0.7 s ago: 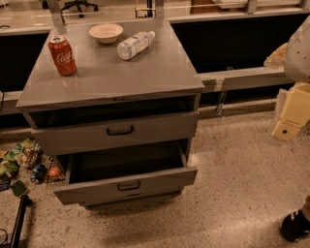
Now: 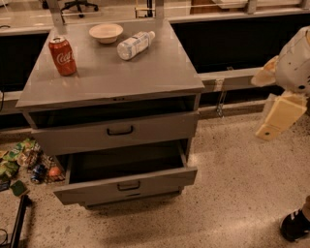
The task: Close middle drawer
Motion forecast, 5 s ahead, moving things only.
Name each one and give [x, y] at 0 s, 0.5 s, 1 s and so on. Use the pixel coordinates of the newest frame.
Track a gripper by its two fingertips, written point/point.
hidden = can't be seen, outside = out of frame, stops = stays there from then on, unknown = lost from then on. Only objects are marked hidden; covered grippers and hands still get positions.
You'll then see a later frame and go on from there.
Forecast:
robot gripper: [260, 138]/[252, 81] [238, 140]/[233, 104] [216, 143]/[213, 126] [200, 146]/[200, 142] [190, 166]/[189, 162] [179, 177]/[178, 174] [173, 186]/[172, 182] [169, 193]/[168, 190] [165, 201]/[164, 197] [162, 198]/[162, 194] [161, 197]/[160, 194]

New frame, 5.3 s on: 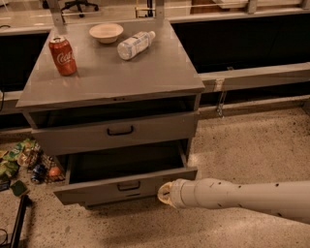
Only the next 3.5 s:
grey drawer with black handle: [125, 173] [125, 173] [125, 172] [125, 168] [124, 163] stops
robot gripper: [159, 198]/[159, 194] [157, 192]/[156, 188] [152, 185]/[152, 182] [151, 180]/[151, 177] [149, 173]/[148, 170] [149, 173]/[148, 170] [149, 175]/[149, 172] [150, 176]/[149, 173]

